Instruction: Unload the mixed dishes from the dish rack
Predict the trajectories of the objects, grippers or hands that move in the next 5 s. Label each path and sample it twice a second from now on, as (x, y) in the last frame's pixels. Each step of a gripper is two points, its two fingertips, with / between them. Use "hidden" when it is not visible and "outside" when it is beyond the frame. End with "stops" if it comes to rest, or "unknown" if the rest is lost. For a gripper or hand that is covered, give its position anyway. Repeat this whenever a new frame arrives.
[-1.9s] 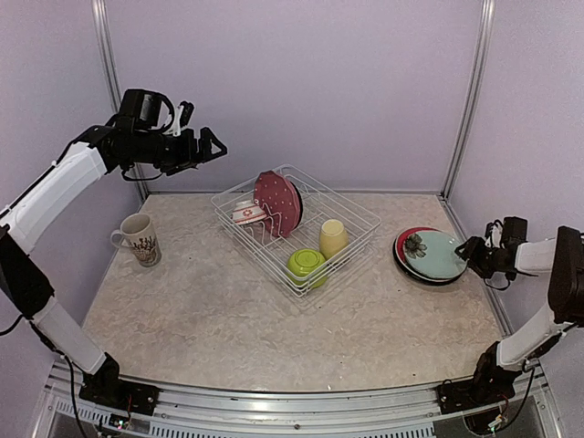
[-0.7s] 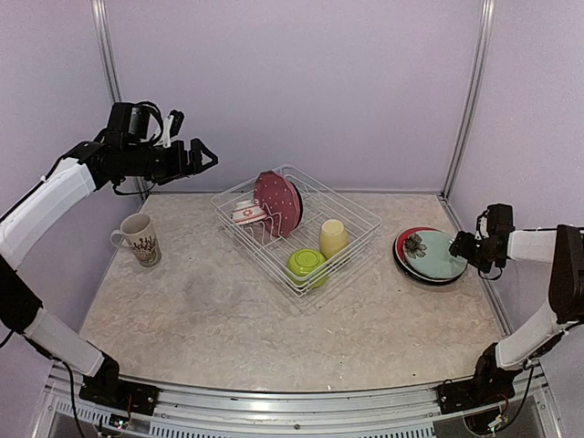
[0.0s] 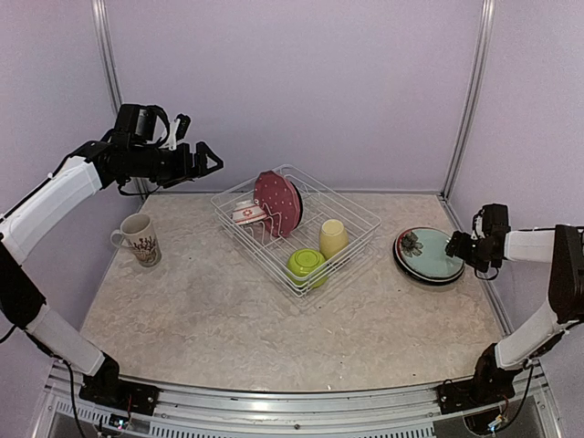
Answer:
pink polka-dot plate: (276, 204) (276, 204) (276, 204) (276, 204) (276, 204) (275, 204) (274, 204) (280, 194) (319, 170) (425, 195) (450, 219)
robot's left gripper: (194, 174)/(222, 165) (195, 175)/(223, 166) (195, 176)/(223, 167) (195, 176)/(223, 167) (196, 178)/(224, 169) (198, 181)/(226, 172) (198, 183)/(227, 174) (198, 183)/(226, 174) (197, 183)/(225, 174) (197, 182)/(225, 173) (201, 185)/(228, 175)
robot's right gripper: (446, 247)/(469, 259) (386, 202)/(414, 204) (293, 195)/(321, 191) (280, 203)/(297, 200) (281, 205)/(292, 202) (281, 202)/(286, 200) (279, 199)/(285, 195) (285, 179)/(291, 175) (329, 162)/(335, 161) (437, 199)/(440, 203) (463, 225)/(465, 231)

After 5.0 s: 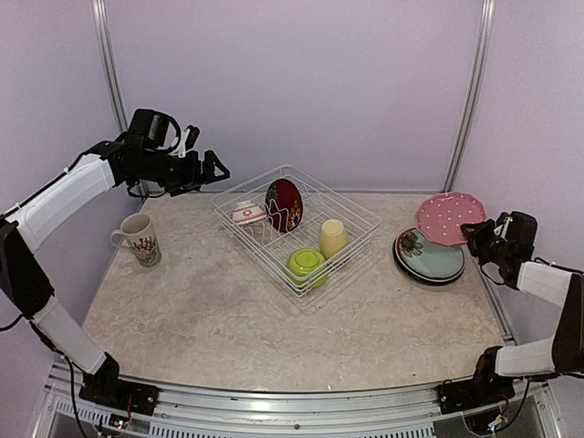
pink polka-dot plate: (451, 218) (440, 235) (435, 244) (436, 247) (439, 251) (428, 248) stops
robot's right gripper: (463, 225)/(465, 231) (451, 242)/(452, 248) (448, 247)/(450, 253) (452, 246)/(462, 259) (455, 245)/(474, 259) (443, 253)/(459, 261) (443, 230)/(472, 239) (364, 186)/(397, 186) (298, 187)/(326, 185) (288, 192)/(298, 192) (293, 190)/(295, 190)

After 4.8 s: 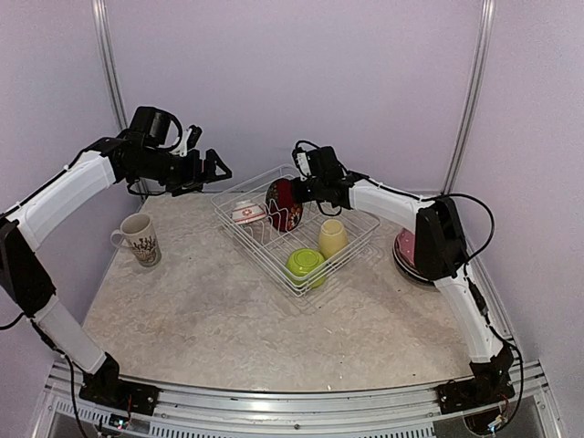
dark red floral plate: (284, 205) (288, 190) (292, 173) (315, 160) (392, 192) (441, 225) (432, 243) stops
robot's left gripper: (203, 185)/(230, 175) (203, 186)/(231, 175) (204, 186)/(231, 175) (204, 186)/(231, 175) (205, 187)/(233, 176) (208, 190)/(235, 178) (209, 191)/(236, 179) (209, 191)/(236, 179) (210, 191)/(237, 180) (207, 200)/(238, 196) (215, 196)/(246, 190)
robot's right gripper: (292, 190)/(295, 190) (296, 186)/(297, 185) (303, 157)/(304, 157) (340, 148)/(341, 148) (441, 188)/(442, 188) (464, 229)/(464, 230) (455, 245)/(456, 245) (451, 244)/(459, 253) (447, 228)/(466, 241) (407, 232)/(435, 235) (400, 239)/(428, 240)

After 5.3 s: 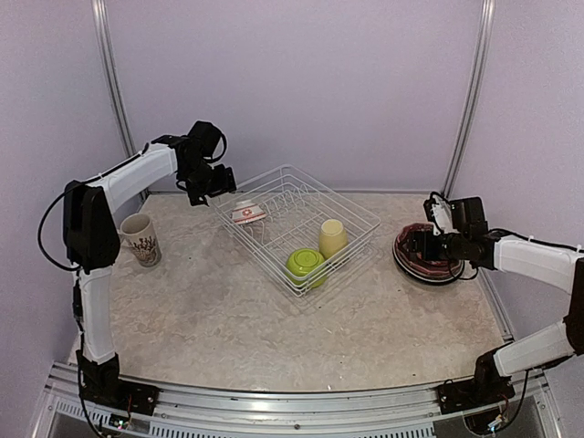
red and white patterned bowl: (248, 213) (248, 213) (247, 214) (245, 218) (244, 218) (244, 218) (243, 218) (242, 218) (240, 216) (237, 211) (234, 195)
robot's left gripper: (206, 202)/(233, 192) (204, 212)/(220, 203) (210, 212)/(217, 208) (196, 215)/(219, 208) (219, 187)/(251, 192) (234, 199)/(260, 215) (236, 206)/(259, 225) (234, 206)/(257, 225) (236, 204)/(253, 220) (232, 196)/(251, 211) (224, 176)/(247, 176)

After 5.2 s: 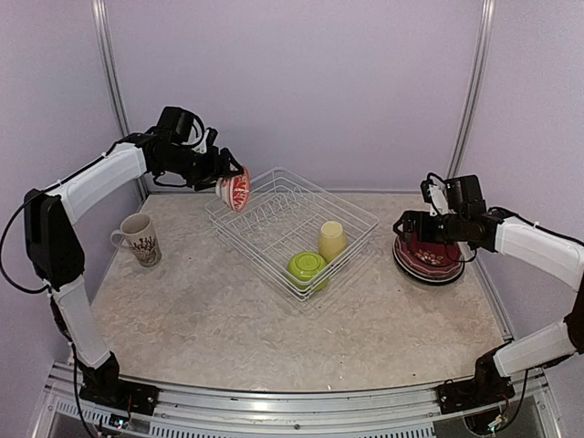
red and white patterned bowl: (234, 189) (280, 186) (329, 213) (356, 232) (384, 256) (416, 289) (423, 298) (427, 300) stops
robot's left gripper: (223, 181)/(243, 172) (264, 183)/(271, 162) (317, 212)/(325, 191) (340, 232)/(349, 212) (311, 230)/(331, 207) (274, 237)/(299, 217) (277, 231)/(305, 215) (305, 219)/(338, 211) (311, 230)/(344, 230) (315, 233)/(347, 234) (318, 234)/(344, 234)
robot's right gripper: (393, 228)/(422, 231) (349, 221)/(370, 225) (345, 223)/(362, 230) (363, 231)/(365, 232) (395, 248)/(396, 248) (435, 298)/(436, 299) (437, 307)/(438, 308) (443, 308)/(445, 310) (442, 296)/(458, 310) (445, 275)/(472, 296) (447, 258)/(475, 277)

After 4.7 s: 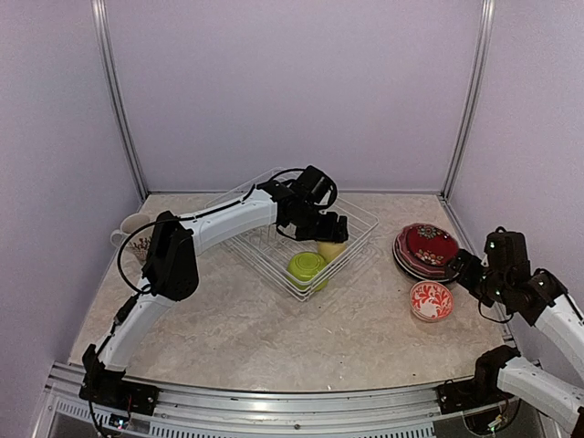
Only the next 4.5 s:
pale yellow cup: (332, 241) (327, 239) (314, 214) (320, 225) (317, 227) (326, 224) (353, 231) (391, 246) (390, 276) (390, 279)
robot's left gripper: (317, 237)/(346, 239) (314, 233)/(339, 231) (298, 208)/(322, 202) (304, 213)/(323, 197) (304, 221)/(319, 201) (311, 220)/(323, 199) (294, 217)/(315, 197) (253, 207)/(277, 190) (246, 216)/(270, 202) (257, 218)/(286, 206)
robot's right gripper: (446, 263)/(474, 283) (439, 254)/(467, 269) (410, 244)/(430, 251) (363, 232)/(371, 240) (331, 221)/(333, 234) (334, 214)/(334, 215) (354, 227)/(355, 227) (381, 236)/(383, 236) (378, 277)/(379, 277) (369, 277)/(392, 271)

